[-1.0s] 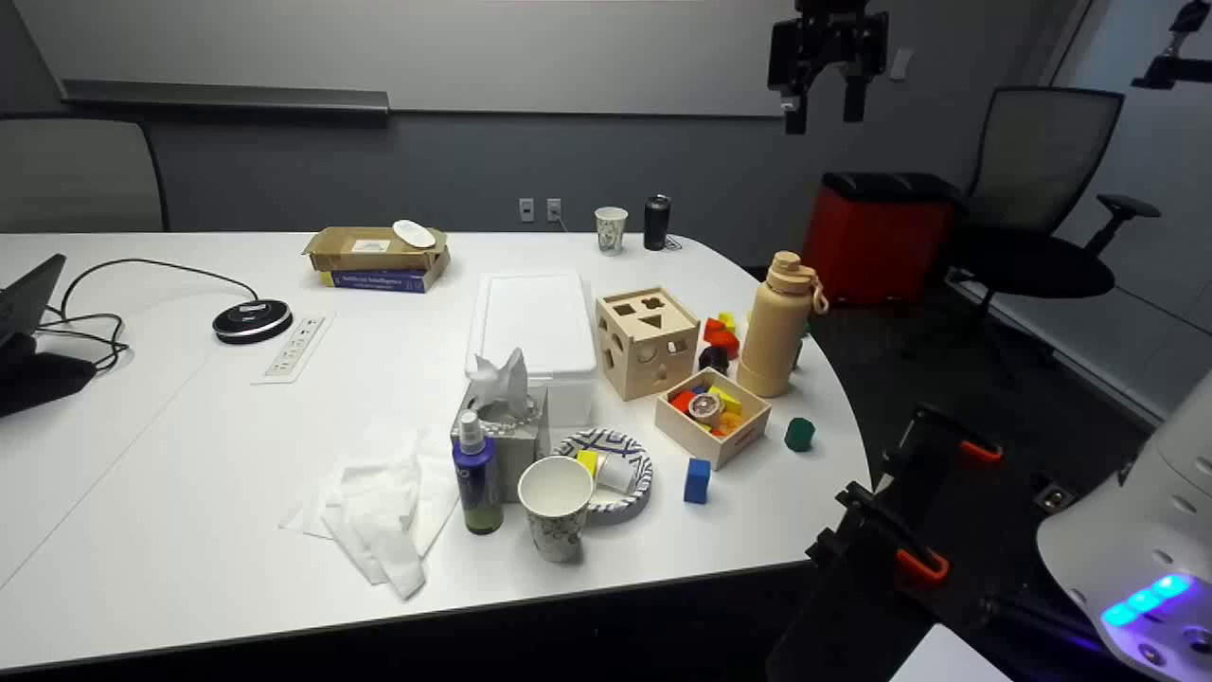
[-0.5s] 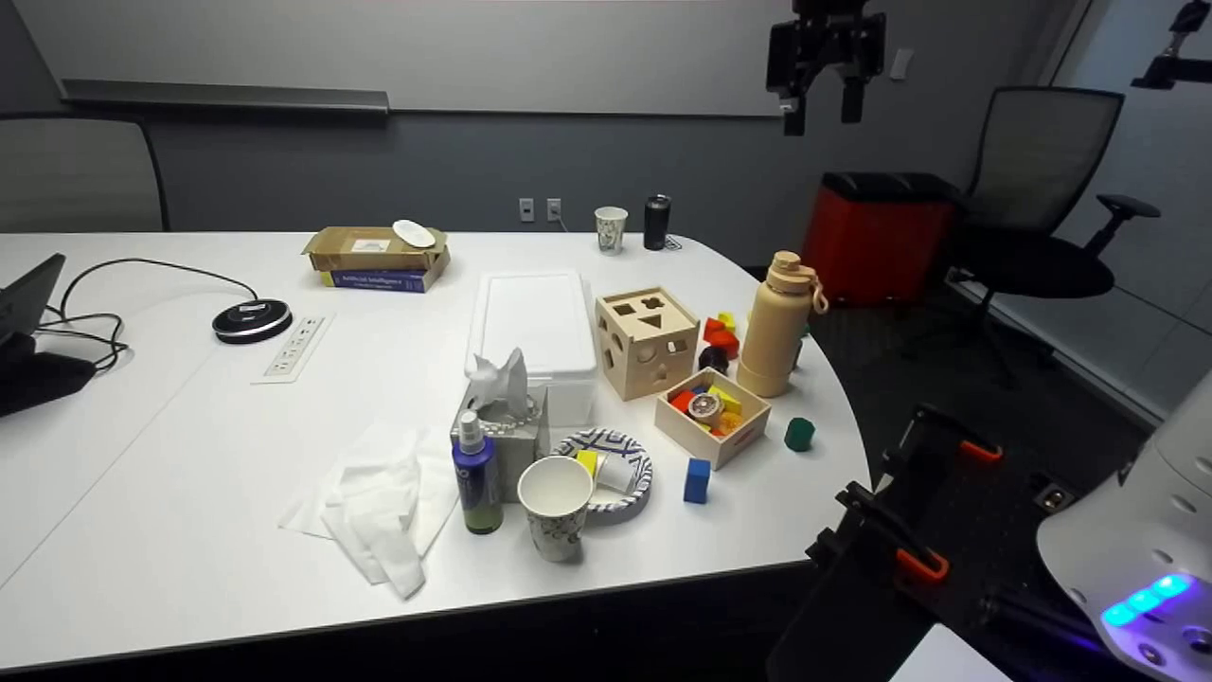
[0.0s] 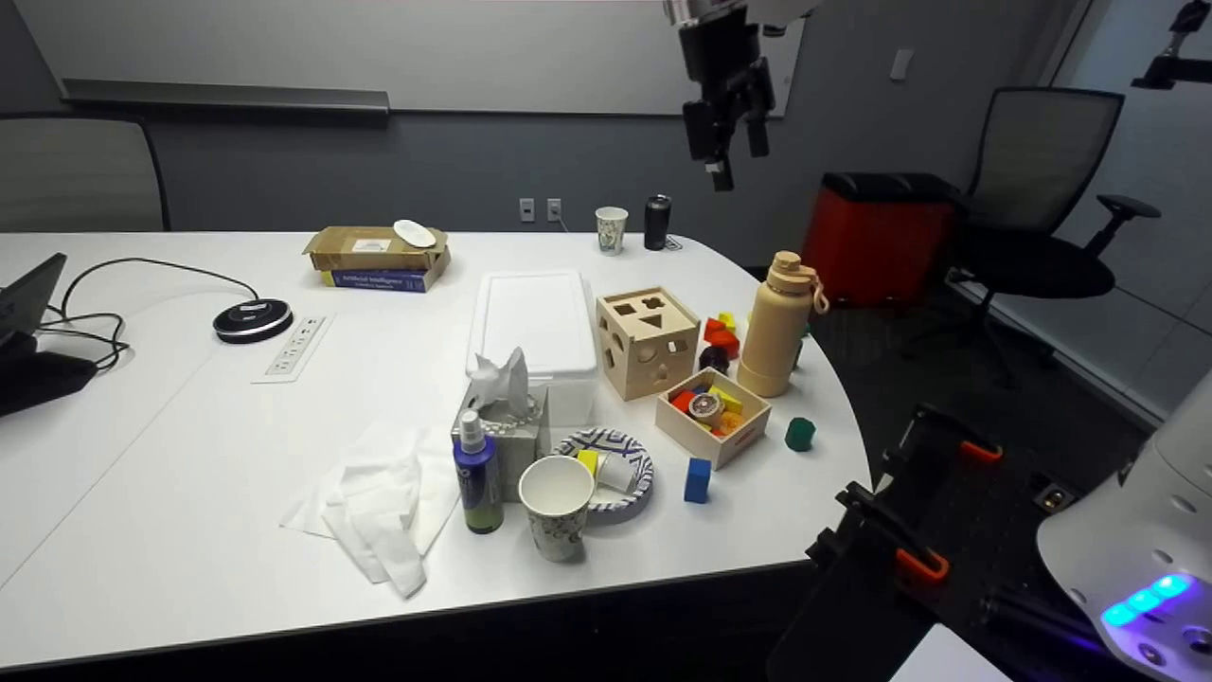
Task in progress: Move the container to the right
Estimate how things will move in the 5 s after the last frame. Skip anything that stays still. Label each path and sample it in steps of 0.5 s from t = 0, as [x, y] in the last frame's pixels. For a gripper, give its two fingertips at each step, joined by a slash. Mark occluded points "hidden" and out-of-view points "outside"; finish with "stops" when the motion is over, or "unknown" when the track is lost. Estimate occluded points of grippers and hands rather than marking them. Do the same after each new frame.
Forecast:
gripper: [757, 157]/[725, 188] [661, 210]/[652, 244] [613, 242]/[621, 270] [579, 283]/[580, 313] [563, 323]/[557, 356] [559, 333]/[553, 369] [566, 337]/[561, 375] [571, 334]/[563, 372] [576, 323]/[563, 359] [583, 305]/[565, 339] [586, 296]/[566, 329]

